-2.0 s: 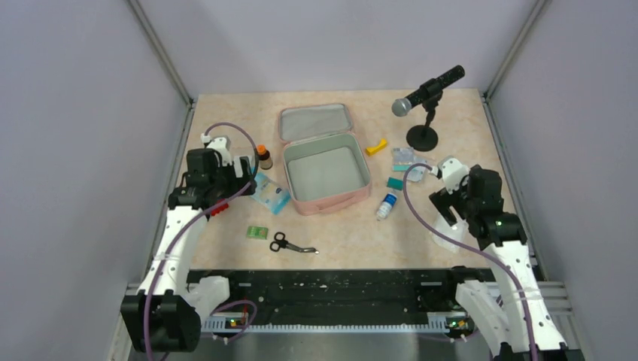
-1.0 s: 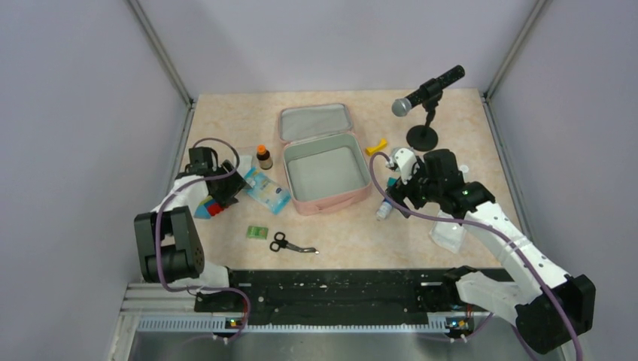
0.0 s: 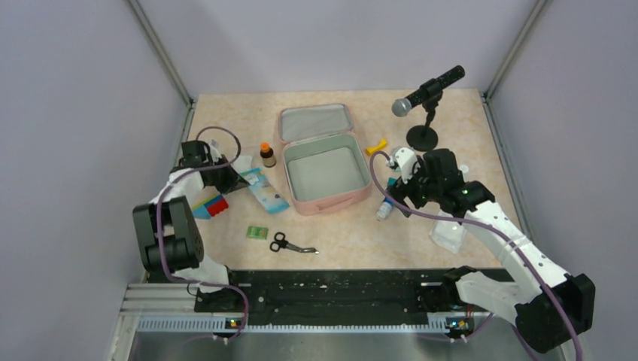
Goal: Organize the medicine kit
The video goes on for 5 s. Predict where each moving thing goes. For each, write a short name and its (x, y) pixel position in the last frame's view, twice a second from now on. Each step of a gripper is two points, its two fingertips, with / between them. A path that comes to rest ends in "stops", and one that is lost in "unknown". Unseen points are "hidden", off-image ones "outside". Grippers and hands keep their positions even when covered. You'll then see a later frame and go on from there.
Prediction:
light blue printed packet: (264, 190) (281, 164) (315, 164) (347, 165) stops
white gauze packet: (449, 231) (449, 231) (449, 231) (449, 231) (449, 231) (449, 231) (449, 231) (449, 231) (450, 231) hidden (346, 176)
robot's left gripper: (249, 183)/(249, 183) (276, 150)/(276, 150) (322, 142)/(322, 142) (338, 151)/(340, 150) (318, 159)/(323, 157) (336, 175)/(341, 174) (332, 169)/(340, 168) (325, 145)/(334, 146) (297, 131)/(305, 131) (284, 126)/(292, 125) (263, 126)/(271, 125)
robot's right gripper: (395, 203)/(411, 183) (398, 197)/(417, 179) (395, 191)/(417, 174) (395, 191)/(417, 175) (396, 192)/(419, 175) (421, 195)/(449, 184) (425, 217)/(445, 197) (439, 242)/(449, 224) (444, 235)/(445, 232) (428, 185)/(428, 185) (367, 171)/(367, 171)

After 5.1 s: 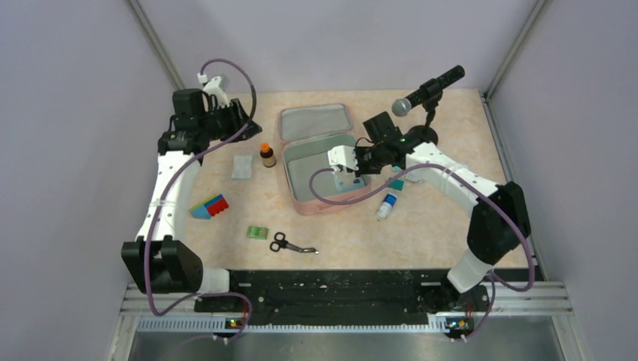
white gauze packet: (346, 176) (344, 174) (342, 168) (341, 161) stops
small clear bag of wipe sachets: (417, 171) (417, 171) (417, 171) (417, 171) hidden hidden hidden (418, 171) (399, 176) (366, 182) (346, 175)
robot's left gripper: (252, 129)/(261, 128) (247, 141)/(256, 138) (246, 142)/(256, 138) (244, 149)/(255, 146) (244, 136)/(255, 136) (246, 138)/(257, 137) (246, 141)/(257, 140) (246, 143)/(256, 142) (249, 149)/(259, 148) (250, 152)/(260, 150) (249, 155)/(259, 154)
robot's right gripper: (356, 169)/(356, 168) (340, 166)/(339, 166) (342, 166)/(342, 166) (343, 168)/(341, 155) (385, 171)/(396, 160) (413, 175)/(427, 172) (414, 185)/(432, 184) (420, 180)/(421, 180) (423, 175)/(424, 175) (371, 197)/(371, 197) (352, 184)/(352, 183)

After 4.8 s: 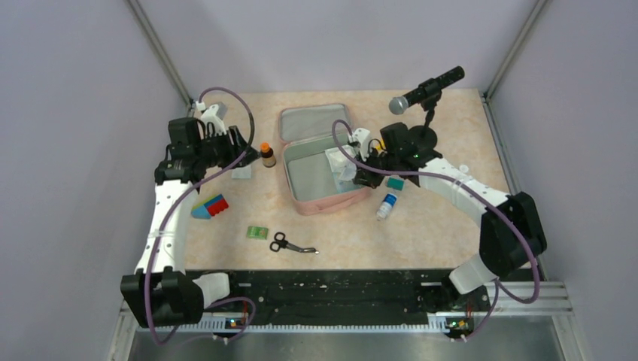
clear bag with teal strip: hidden (403, 158) (403, 158) hidden hidden hidden (402, 159) (401, 159) (400, 160) (402, 164) (397, 173)
robot's left gripper: (249, 154)/(259, 153) (249, 154)/(259, 153) (246, 161)/(257, 160) (244, 167)/(255, 168) (244, 168)/(255, 169) (244, 169)/(255, 169) stops
robot's right gripper: (354, 182)/(354, 182) (355, 190)/(357, 186) (356, 180)/(361, 173) (349, 173)/(350, 173) (357, 182)/(357, 181) (361, 168)/(373, 160) (405, 191)/(421, 192) (398, 169)/(409, 164) (385, 161)/(395, 153) (394, 161)/(398, 158) (399, 169)/(400, 169)

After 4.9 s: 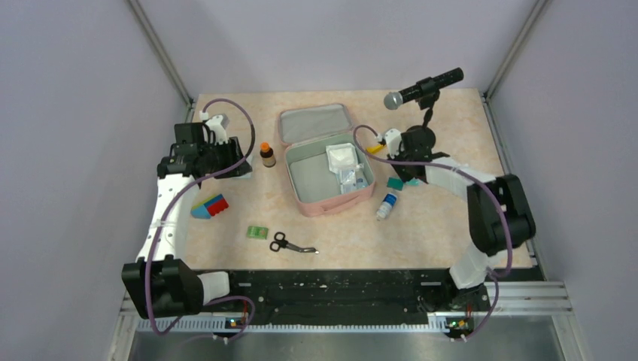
clear bag with teal strip: (409, 173) (364, 173) (321, 173) (316, 169) (320, 168) stops
white and blue bandage roll: (386, 206) (386, 206) (386, 206) (386, 206) (386, 206) (386, 206) (386, 206) (386, 206) (387, 206) (380, 192) (352, 170)
robot's left gripper: (238, 170)/(250, 168) (239, 170)/(251, 169) (228, 171)/(239, 168) (223, 170)/(235, 167) (225, 172)/(237, 169) (228, 174)/(239, 171) (232, 174)/(242, 171) stops
robot's right gripper: (401, 172)/(401, 172) (364, 169)/(364, 169) (304, 171)/(304, 171) (313, 167)/(313, 166) (307, 161)/(312, 155) (323, 158)/(329, 150) (386, 189)/(404, 186) (388, 197)/(403, 198) (388, 198)/(394, 198) (395, 194)/(395, 194) (353, 161)/(353, 161)

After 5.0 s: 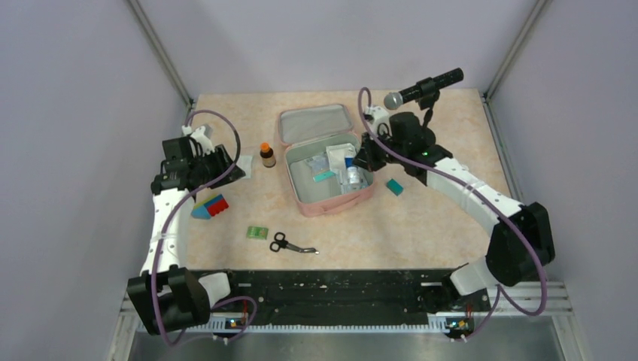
white and blue bandage roll: (352, 170) (337, 175) (330, 184) stops
clear zip bag with white strips: (242, 167) (242, 167) (242, 167) (242, 167) (242, 167) (242, 167) (242, 167) (242, 168) (242, 175) (256, 166) (283, 170)
robot's left gripper: (234, 176)/(243, 172) (227, 177)/(238, 174) (227, 180)/(237, 176) (224, 175)/(236, 171) (222, 162)/(233, 157) (225, 157)/(233, 155) (231, 162)/(237, 161) (236, 161)/(236, 161) (235, 165)/(235, 165) (245, 155)/(245, 155) (283, 160)/(283, 160)
robot's right gripper: (354, 161)/(354, 161) (327, 165)/(328, 165) (328, 179)/(328, 179) (328, 175)/(335, 169) (345, 147)/(354, 139) (362, 159)/(372, 150) (365, 157)/(376, 148) (365, 158)/(376, 149) (364, 158)/(374, 149) (343, 168)/(353, 154) (316, 161)/(320, 145)

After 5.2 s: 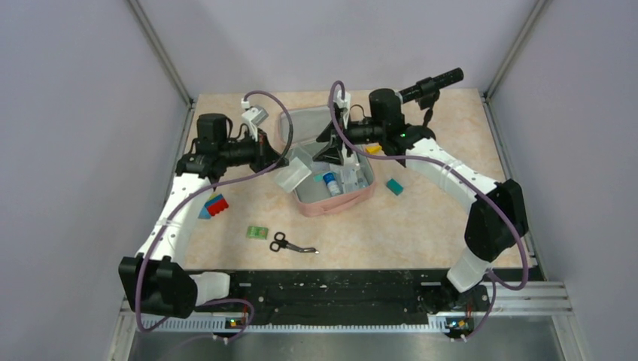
clear zip bag with white strips: (293, 175) (287, 179) (282, 184) (280, 186) (279, 186) (279, 161) (331, 155) (346, 164) (345, 169) stops
robot's left gripper: (288, 161)/(288, 161) (292, 156)/(292, 156) (267, 169)/(279, 172) (264, 176)/(284, 175) (279, 179)/(285, 178) (283, 156)/(283, 156) (326, 140)/(326, 140) (343, 166)/(343, 166) (336, 160)/(336, 160) (325, 143)/(336, 151) (305, 99)/(329, 111)
robot's right gripper: (313, 158)/(316, 141) (308, 163)/(310, 150) (320, 169)/(326, 156) (320, 166)/(328, 154) (325, 173)/(334, 162) (331, 171)/(340, 159) (366, 147)/(379, 136) (382, 152)/(397, 141) (384, 155)/(399, 145) (395, 158)/(411, 149) (453, 156)/(471, 156)

